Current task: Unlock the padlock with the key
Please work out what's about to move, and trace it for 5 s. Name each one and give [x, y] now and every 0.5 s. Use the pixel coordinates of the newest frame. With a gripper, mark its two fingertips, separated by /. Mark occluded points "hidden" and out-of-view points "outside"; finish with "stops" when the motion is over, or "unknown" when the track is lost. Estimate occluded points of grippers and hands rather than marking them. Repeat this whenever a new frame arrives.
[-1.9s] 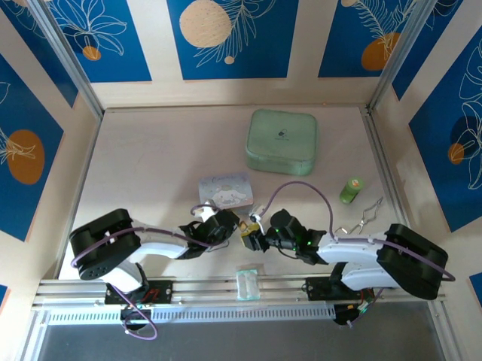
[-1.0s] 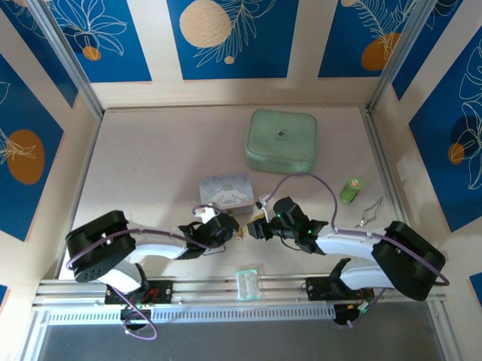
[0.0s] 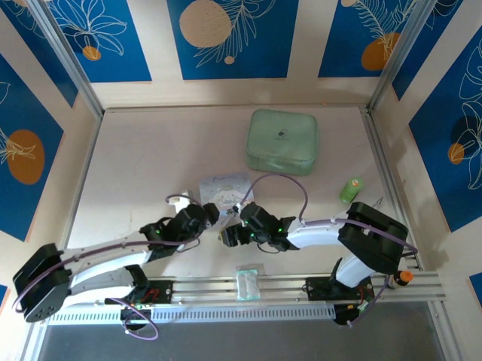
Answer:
brass padlock: [224, 229] [224, 229] [228, 229] [231, 229] [231, 229] hidden hidden hidden [239, 226] [239, 224] [242, 221]
small silver key: [220, 238] hidden hidden [233, 240] hidden hidden hidden hidden hidden hidden hidden
robot's left gripper: [200, 215]/[213, 208] [182, 199]/[201, 194] [182, 192]/[206, 190] [204, 187]/[221, 200] [213, 194]/[222, 212] [211, 196]/[220, 212] [214, 200]/[221, 212] [219, 204]/[227, 215] stops
robot's right gripper: [226, 234]/[242, 227] [221, 230]/[237, 224] [231, 231]/[245, 227] [238, 229]/[256, 227] [231, 232]/[247, 229] [236, 230]/[246, 228] [239, 229]/[246, 228] [241, 227]/[247, 227] [242, 225]/[246, 227] [239, 220]/[243, 223] [239, 217]/[243, 220]

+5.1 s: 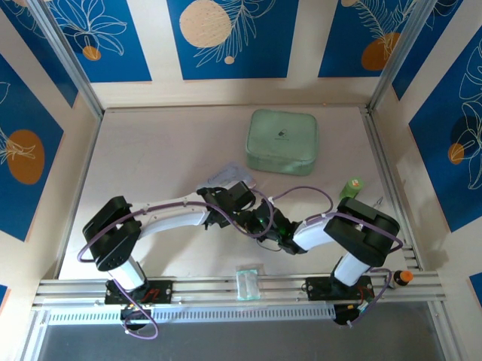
lavender cartoon tin box: [226, 187] [227, 187] [227, 186] [227, 186] [227, 186] [227, 186] [227, 186] [222, 186] [215, 186] stops
brass padlock: [243, 220] [246, 216] [250, 213] [252, 211] [253, 210] [256, 206] [259, 202] [264, 204] [273, 209] [279, 213] [280, 213]
small silver key: hidden hidden hidden hidden hidden hidden [261, 214] [265, 214] [276, 219] [281, 222] [282, 223]
robot's left gripper: [223, 202]/[228, 214] [226, 202]/[231, 213] [226, 202]/[231, 212] [229, 202]/[234, 212] [230, 202]/[235, 212] [230, 202]/[235, 213] [229, 202]/[235, 212] [218, 198]/[231, 218] [201, 192]/[217, 208] [188, 186]/[208, 203] [161, 169]/[190, 176]
robot's right gripper: [240, 217]/[243, 220] [245, 209]/[248, 213] [248, 206]/[250, 209] [252, 204]/[254, 207] [251, 203]/[253, 207] [250, 202]/[253, 205] [256, 199]/[259, 202] [267, 203]/[271, 205] [280, 208]/[284, 209] [285, 214]/[296, 216] [295, 177]/[321, 182]

